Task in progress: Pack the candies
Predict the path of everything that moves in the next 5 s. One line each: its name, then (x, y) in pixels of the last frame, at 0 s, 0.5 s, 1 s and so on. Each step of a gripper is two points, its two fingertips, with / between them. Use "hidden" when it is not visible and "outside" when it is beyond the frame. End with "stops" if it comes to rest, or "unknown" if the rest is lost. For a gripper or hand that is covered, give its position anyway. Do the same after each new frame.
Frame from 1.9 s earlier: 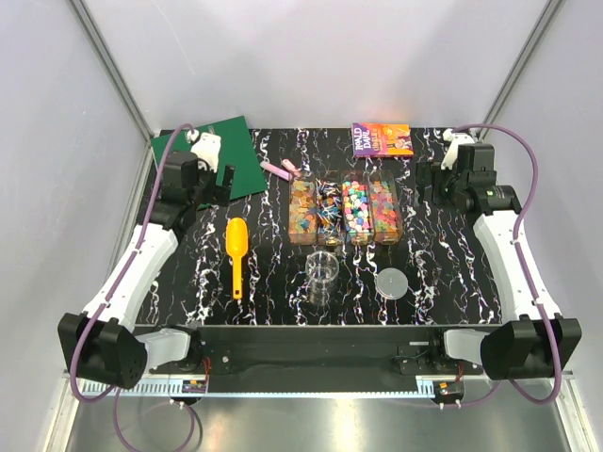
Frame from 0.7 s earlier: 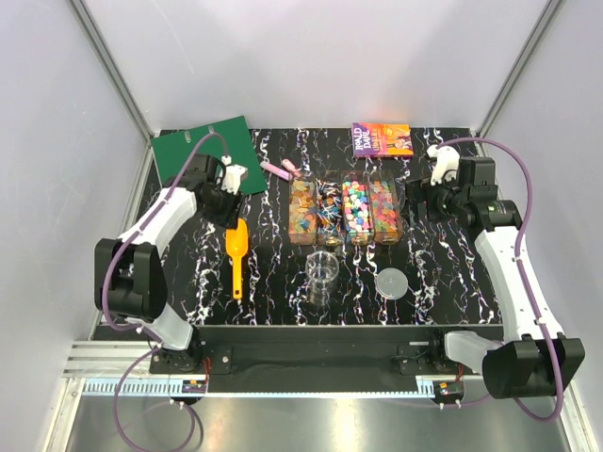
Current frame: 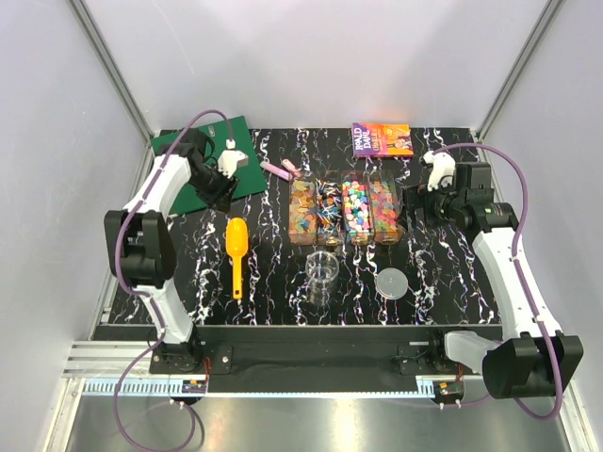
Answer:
yellow plastic scoop: (236, 256) (236, 256) (231, 255) (232, 241) (265, 181) (289, 163) (290, 161) (291, 166) stops
robot's left gripper: (221, 205)/(229, 212) (229, 220)/(233, 226) (233, 222)/(235, 226) (236, 209)/(236, 209) (253, 145)/(253, 145) (267, 144)/(267, 144) (267, 141)/(267, 141) (268, 145)/(268, 145) stops
robot's right gripper: (398, 220)/(427, 211) (398, 222)/(427, 213) (397, 223)/(426, 214) (396, 219)/(423, 209) (375, 165)/(403, 143) (330, 166)/(354, 140) (304, 175)/(323, 147) (290, 192)/(308, 164) (293, 191)/(312, 166) (295, 191)/(311, 170) (296, 188)/(307, 172)

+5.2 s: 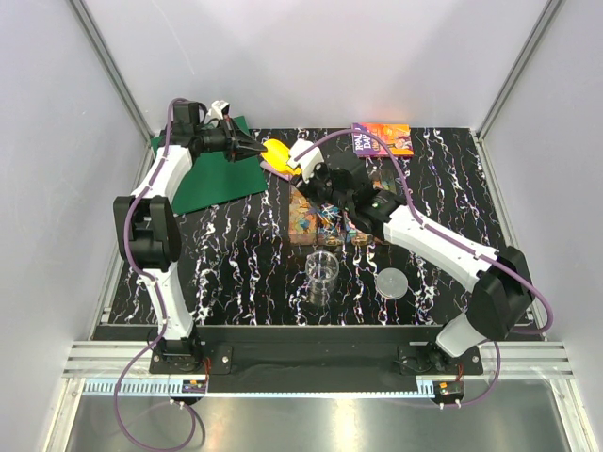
yellow plastic scoop: (289, 167) (287, 166) (287, 167) (291, 172) (292, 172) (291, 172) (290, 171) (297, 170) (322, 179) (335, 185) (336, 184)
robot's left gripper: (266, 149)/(266, 149) (264, 149)/(264, 149) (264, 151)/(264, 151) (268, 153)/(268, 153) (267, 153)/(267, 153) (265, 153)/(265, 153) (265, 152)/(265, 152) (262, 155)/(267, 144) (227, 131)/(228, 131) (290, 146)/(290, 146) (310, 174)/(310, 174)
robot's right gripper: (298, 185)/(306, 175) (296, 187)/(306, 173) (294, 190)/(306, 174) (291, 190)/(306, 169) (291, 190)/(305, 169) (294, 191)/(305, 175) (296, 190)/(304, 179) (306, 184)/(311, 178) (344, 181)/(349, 175) (343, 203)/(348, 197) (343, 198)/(347, 192)

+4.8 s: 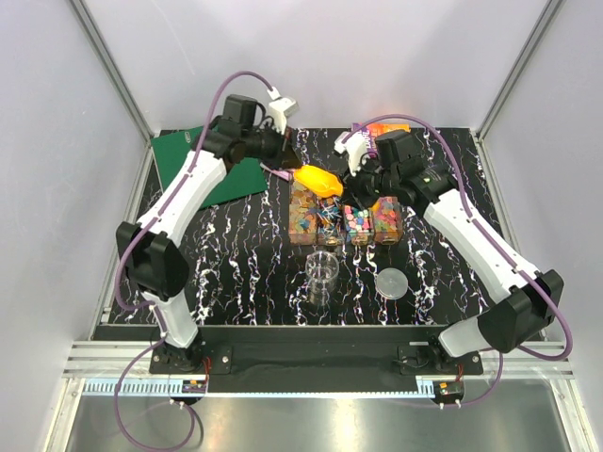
yellow plastic scoop: (333, 186) (341, 180) (370, 192) (390, 199) (408, 200) (416, 209) (421, 212) (425, 213) (429, 217) (424, 212) (419, 213)
clear four-compartment candy tray: (345, 208) (345, 208) (345, 208) (345, 208) (345, 208) (350, 209) (358, 209) (365, 208) stops
robot's left gripper: (302, 165)/(302, 165) (317, 169)/(317, 169) (285, 137)/(285, 137) (273, 197)/(273, 197) (279, 204)/(279, 204) (289, 221)/(289, 221) (305, 221)/(305, 221) (309, 222)/(309, 222) (314, 222)/(314, 222) (313, 219)/(313, 219) (307, 212)/(307, 212)
robot's right gripper: (342, 199)/(346, 193) (347, 191)/(352, 185) (376, 203)/(382, 199) (395, 210)/(401, 206) (408, 208)/(415, 207) (420, 218)/(427, 217) (422, 221)/(429, 221) (425, 219)/(432, 218) (431, 221)/(438, 220) (426, 216)/(433, 215) (421, 223)/(428, 220)

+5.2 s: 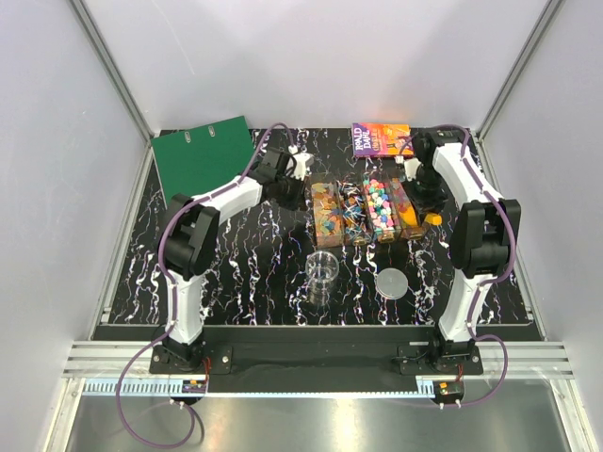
yellow plastic scoop: (417, 214) (414, 213) (412, 212) (407, 208) (406, 209) (406, 209) (406, 209) (407, 208) (406, 207) (403, 200) (403, 201)
robot's left gripper: (306, 209)/(306, 209) (306, 205)/(306, 205) (303, 204)/(303, 204) (302, 208)/(302, 208) (297, 200)/(297, 200) (290, 208)/(290, 208) (288, 210)/(288, 210) (290, 209)/(290, 209) (292, 209)/(292, 209) (291, 213)/(291, 213) (288, 217)/(288, 217)
robot's right gripper: (421, 225)/(427, 222) (417, 224)/(423, 222) (413, 224)/(419, 223) (406, 221)/(412, 220) (405, 222)/(411, 222) (404, 222)/(411, 222) (405, 221)/(411, 221) (409, 221)/(415, 220) (408, 223)/(415, 222) (405, 214)/(411, 213) (403, 212)/(410, 212)

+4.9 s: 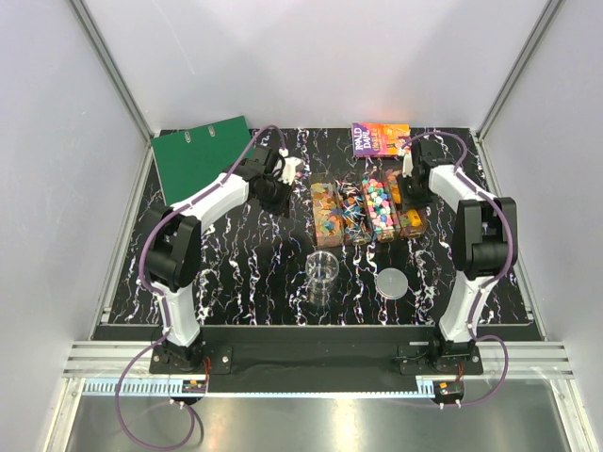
yellow plastic scoop: (403, 201) (404, 202) (405, 204) (407, 207) (409, 204) (411, 197) (405, 187) (387, 207) (378, 247) (375, 263) (370, 260)
robot's left gripper: (288, 217)/(288, 217) (289, 217)/(289, 217) (290, 218)/(290, 218) (290, 217)/(290, 217) (299, 212)/(299, 212) (295, 210)/(295, 210) (285, 200)/(285, 200) (271, 194)/(271, 194) (243, 195)/(243, 195) (242, 198)/(242, 198) (240, 204)/(240, 204)
robot's right gripper: (404, 213)/(410, 212) (404, 213)/(410, 213) (404, 216)/(411, 215) (406, 219)/(413, 218) (410, 219)/(416, 218) (411, 210)/(417, 209) (409, 197)/(416, 195) (394, 220)/(399, 215) (396, 261)/(397, 253) (392, 268)/(391, 260) (384, 265)/(382, 258)

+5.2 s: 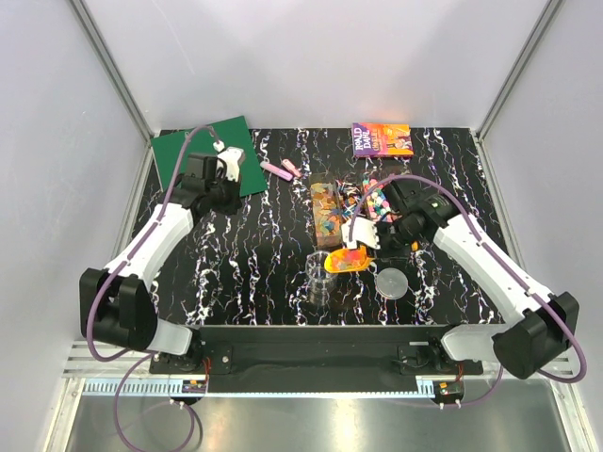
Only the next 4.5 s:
yellow plastic scoop: (367, 257) (360, 253) (360, 251) (356, 235) (324, 211) (334, 198) (366, 186) (393, 211) (403, 212) (408, 218)
robot's left gripper: (241, 205)/(241, 205) (241, 205)/(241, 205) (240, 203)/(241, 203) (260, 188)/(260, 188) (292, 198)/(292, 198) (305, 197)/(305, 197) (297, 138)/(297, 138) (292, 227)/(292, 227) (308, 225)/(308, 225) (317, 232)/(317, 232)
robot's right gripper: (383, 258)/(382, 250) (376, 253)/(374, 245) (376, 249)/(374, 241) (370, 236)/(369, 228) (339, 216)/(341, 208) (335, 208)/(339, 201) (371, 195)/(377, 190) (399, 222)/(405, 219) (407, 216)/(413, 214) (410, 222)/(417, 220)

